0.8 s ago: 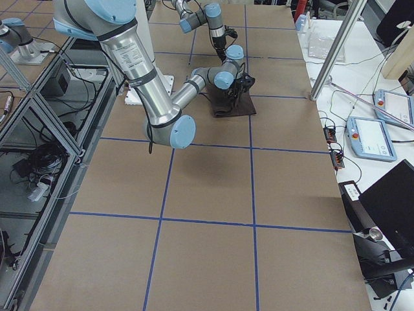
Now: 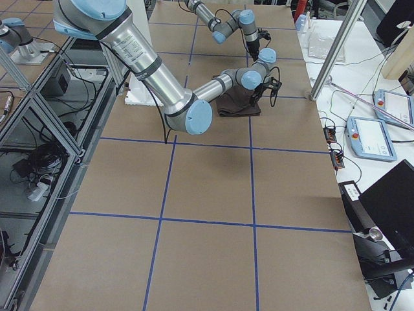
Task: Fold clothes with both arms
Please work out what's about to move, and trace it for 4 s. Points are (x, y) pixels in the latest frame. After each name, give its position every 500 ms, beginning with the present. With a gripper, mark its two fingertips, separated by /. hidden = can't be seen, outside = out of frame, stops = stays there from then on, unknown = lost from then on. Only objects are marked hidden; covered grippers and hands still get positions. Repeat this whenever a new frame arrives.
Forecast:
robot's left gripper: (256, 64)/(260, 67) (253, 60)/(257, 65) (255, 34)/(255, 40) outside/(255, 8) outside/(244, 1) outside/(240, 0) outside/(235, 1) stops
robot's right gripper: (258, 98)/(253, 106) (266, 92)/(259, 103) (278, 120)/(275, 135) (272, 167)/(276, 186) (251, 177)/(254, 198) (238, 193)/(238, 215) (233, 211)/(233, 235) (237, 202)/(235, 226) (237, 198)/(235, 222)

